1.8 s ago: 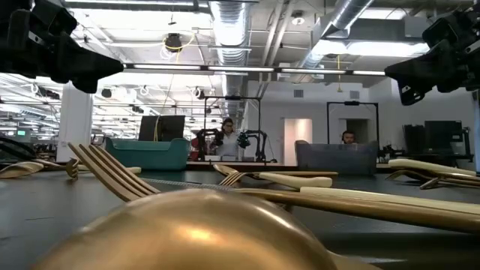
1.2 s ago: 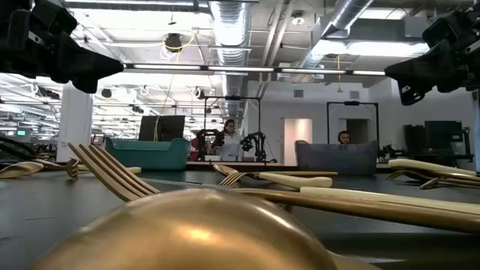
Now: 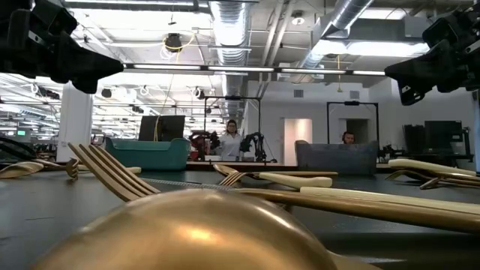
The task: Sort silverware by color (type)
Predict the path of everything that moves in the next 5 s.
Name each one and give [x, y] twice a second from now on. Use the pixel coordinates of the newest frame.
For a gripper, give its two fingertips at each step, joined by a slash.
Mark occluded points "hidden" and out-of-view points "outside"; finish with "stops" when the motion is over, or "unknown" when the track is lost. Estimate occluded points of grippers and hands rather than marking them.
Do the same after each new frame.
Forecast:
left gripper: [122, 68]/[122, 65] [127, 64]/[126, 59] [131, 71]/[131, 67] [135, 67]/[135, 64] [141, 69]/[141, 66] [141, 81]/[141, 77] [142, 92]/[141, 89] [142, 103]/[141, 100] [145, 109]/[145, 105] [147, 103]/[147, 100] [148, 103]/[148, 100]
right gripper: [385, 73]/[385, 69] [381, 75]/[381, 70] [373, 79]/[373, 75] [359, 91]/[358, 87] [349, 113]/[343, 106] [363, 115]/[355, 110] [376, 117]/[367, 114] [390, 119]/[379, 118] [443, 149]/[431, 148] [478, 175]/[471, 171] [478, 172]/[473, 169]

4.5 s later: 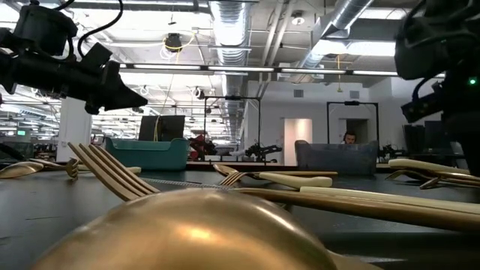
cream-handled utensil: [450, 170] [449, 167] [411, 125] [353, 119] [335, 139] [335, 156] [335, 156] [335, 156] hidden hidden [335, 156]
gold spoon: [275, 173] [275, 173] [275, 173] [275, 173] [275, 173] [275, 173] [275, 173] [275, 173] [275, 173] [272, 172] [276, 102]
cream-handled fork: [275, 179] [275, 179] [275, 179] [275, 179] [275, 179] [275, 179] [275, 179] [275, 179] [275, 179] [287, 179] [296, 180]
left gripper: [147, 103]/[147, 100] [148, 103]/[148, 100] [149, 103]/[149, 100] [145, 110]/[146, 107] [143, 114]/[144, 111] [146, 100]/[146, 96] [159, 94]/[160, 87] [181, 107]/[183, 100] [198, 112]/[200, 107] [201, 114]/[203, 110] [208, 98]/[212, 90]
right gripper: [478, 175]/[471, 171] [478, 172]/[473, 169] [424, 130]/[419, 130] [357, 126]/[354, 124] [336, 136]/[333, 134] [332, 125]/[327, 120] [321, 116]/[314, 107] [302, 133]/[295, 124] [288, 172]/[281, 165] [290, 175]/[285, 172] [284, 110]/[281, 107]

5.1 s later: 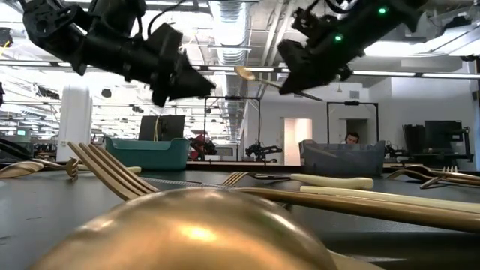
gold spoon: [277, 85] [260, 80] [239, 67] [172, 88] [149, 119] [138, 129] [138, 143] [141, 155] stops
left gripper: [209, 94]/[215, 86] [237, 79]/[245, 66] [241, 73]/[243, 68] [173, 90]/[171, 87] [145, 112]/[148, 108] [133, 127]/[140, 122] [138, 120]/[151, 117] [142, 117]/[153, 115] [119, 136]/[123, 134] [104, 156]/[114, 152] [95, 173]/[104, 171]
right gripper: [283, 94]/[280, 91] [263, 88]/[260, 84] [261, 89]/[258, 85] [281, 95]/[270, 91] [283, 94]/[271, 93] [281, 90]/[271, 89] [298, 103]/[290, 100] [310, 120]/[299, 117] [293, 121]/[281, 117] [284, 118]/[273, 113] [284, 118]/[274, 113]

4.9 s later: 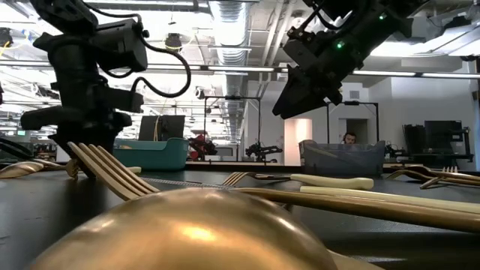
gold fork: [73, 168] [73, 168] [73, 168] [73, 168] [74, 169] [74, 169] [74, 169] [72, 169] [75, 170] [84, 172] [114, 164]
left gripper: [90, 178]/[100, 175] [116, 157]/[120, 155] [99, 117]/[104, 115] [75, 85]/[80, 83] [54, 78]/[61, 76] [55, 77]/[62, 75] [40, 84]/[50, 81] [40, 85]/[51, 79] [47, 83]/[59, 77] [53, 82]/[63, 76] [55, 88]/[62, 83]
right gripper: [284, 118]/[274, 113] [284, 118]/[274, 113] [285, 118]/[275, 113] [280, 115]/[270, 109] [261, 103]/[252, 96] [207, 107]/[197, 97] [127, 128]/[111, 120] [79, 167]/[63, 160] [103, 167]/[91, 159] [99, 175]/[90, 173] [167, 174]/[161, 172]

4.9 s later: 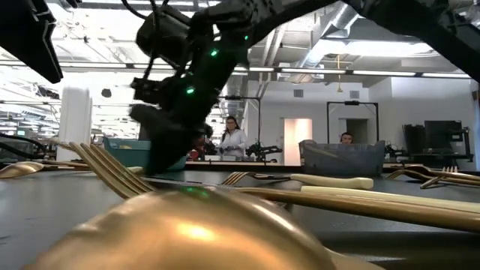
gold fork: [113, 160] [120, 178] [122, 178] [125, 178] [137, 177] [216, 126] [224, 32] [222, 23] [220, 18] hidden hidden
left gripper: [55, 83]/[62, 78] [55, 110]/[63, 104] [64, 107]/[71, 102] [72, 104]/[79, 100] [85, 92]/[91, 89] [99, 21]/[102, 17] [151, 13]/[155, 8] outside outside outside outside
right gripper: [152, 174]/[146, 173] [227, 174]/[222, 172] [202, 180]/[194, 176] [177, 186]/[167, 180] [169, 184]/[163, 181] [217, 126]/[212, 122] [215, 29]/[214, 21] [211, 16]/[210, 9] [209, 10]/[208, 3] [210, 18]/[209, 7] [213, 40]/[210, 29]

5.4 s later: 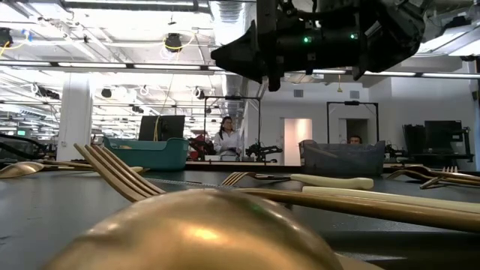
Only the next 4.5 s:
left gripper: outside outside outside [102, 34]/[104, 19] [121, 64]/[126, 53] [139, 93]/[147, 87] [141, 110]/[149, 105] [137, 128]/[146, 124] [132, 146]/[139, 142] [98, 164]/[105, 161]
right gripper: [217, 65]/[211, 54] [217, 67]/[211, 56] [218, 81]/[213, 70] [258, 89]/[252, 82] [340, 113]/[334, 108] [357, 127]/[350, 122] [330, 115]/[323, 111] [307, 97]/[302, 94] [289, 88]/[285, 86] [291, 106]/[287, 103]

